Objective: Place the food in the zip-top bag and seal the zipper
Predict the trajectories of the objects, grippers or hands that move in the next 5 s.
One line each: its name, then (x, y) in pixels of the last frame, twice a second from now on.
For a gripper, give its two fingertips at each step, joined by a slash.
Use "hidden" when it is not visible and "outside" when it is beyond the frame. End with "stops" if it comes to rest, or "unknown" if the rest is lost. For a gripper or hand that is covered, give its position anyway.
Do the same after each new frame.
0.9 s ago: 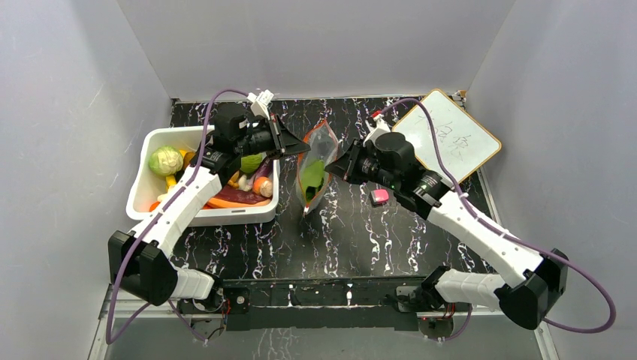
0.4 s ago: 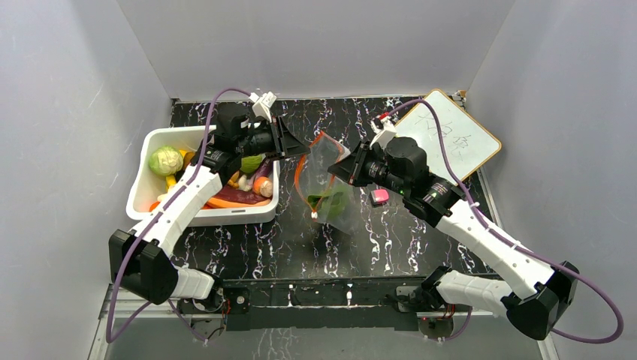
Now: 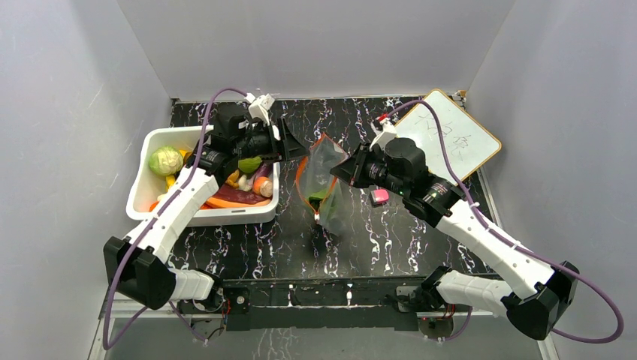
clear zip-top bag with orange zipper: (321, 182) (326, 183) (330, 181) (329, 184) (329, 182) (324, 178) (330, 183) (333, 189) (333, 185) (329, 189) (326, 189)
green leafy toy vegetable: (321, 201) (324, 202) (332, 202) (329, 205) (329, 202) (325, 199) (331, 206) (333, 210) (333, 208) (330, 211) (325, 209)
pink toy watermelon slice: hidden hidden hidden hidden hidden hidden hidden hidden hidden (221, 153) (245, 153)
robot's left gripper: (296, 153)/(310, 152) (262, 147)/(289, 146) (233, 150)/(255, 148) (229, 157)/(254, 152) (212, 156)/(233, 147) (214, 155)/(235, 147) (215, 153)/(234, 145) (217, 155)/(234, 148) (217, 156)/(231, 151) (217, 152)/(231, 147) (245, 157)/(257, 156)

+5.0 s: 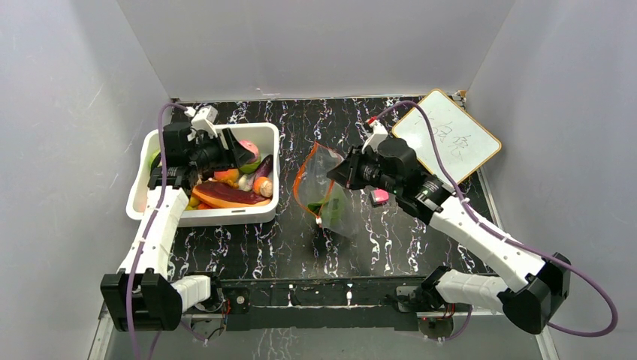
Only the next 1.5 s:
green leafy toy vegetable: (324, 209) (321, 195) stops
pink toy watermelon slice: (246, 153) (277, 158) (291, 166) (301, 172)
robot's left gripper: (242, 157)/(254, 155) (274, 163)/(283, 165) (295, 174)/(303, 178) (293, 175)/(306, 179)

